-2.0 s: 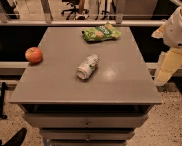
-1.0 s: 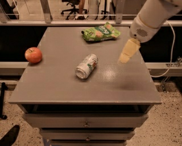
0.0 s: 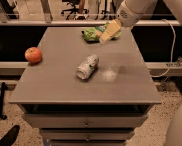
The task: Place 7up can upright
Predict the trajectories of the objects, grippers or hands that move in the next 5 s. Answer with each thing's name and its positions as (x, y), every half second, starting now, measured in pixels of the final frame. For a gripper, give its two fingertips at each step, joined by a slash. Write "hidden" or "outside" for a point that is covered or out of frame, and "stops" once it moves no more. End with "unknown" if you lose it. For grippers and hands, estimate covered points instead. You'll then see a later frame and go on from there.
robot gripper: (102, 42)/(126, 23) (90, 42)/(120, 26) (78, 42)/(114, 29) (71, 42)/(111, 32) (70, 43)/(111, 34) (67, 49)/(109, 42) (62, 53)/(105, 49) (62, 58)/(105, 60) (68, 61)/(109, 67) (74, 62)/(112, 69) (75, 58)/(112, 65)

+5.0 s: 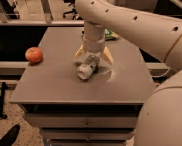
silver 7up can: (88, 67) (88, 66) (86, 63) (89, 58) (90, 52) (96, 47) (97, 46) (98, 41) (100, 36) (101, 37) (104, 37)
robot gripper: (75, 58)/(112, 65) (80, 61)/(103, 65) (82, 58)/(98, 62) (84, 52)/(100, 57) (83, 46)/(99, 52) (90, 37)/(104, 44) (91, 35)/(104, 42) (90, 29)/(103, 35) (90, 24)/(101, 26) (90, 27)/(101, 26) (93, 28)/(102, 23)

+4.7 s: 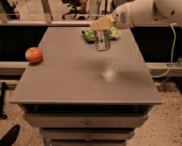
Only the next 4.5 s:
silver 7up can: (102, 37) (105, 37) (106, 38) (107, 41) (107, 43) (107, 47) (107, 50) (107, 54) stops
robot gripper: (91, 27)/(101, 25) (94, 28)/(102, 23) (96, 31)/(103, 23) (97, 35)/(104, 26) (98, 39)/(104, 28) (99, 42)/(104, 31) (99, 46)/(104, 35) (100, 51)/(104, 39) (103, 59)/(110, 36) (106, 65)/(117, 34)

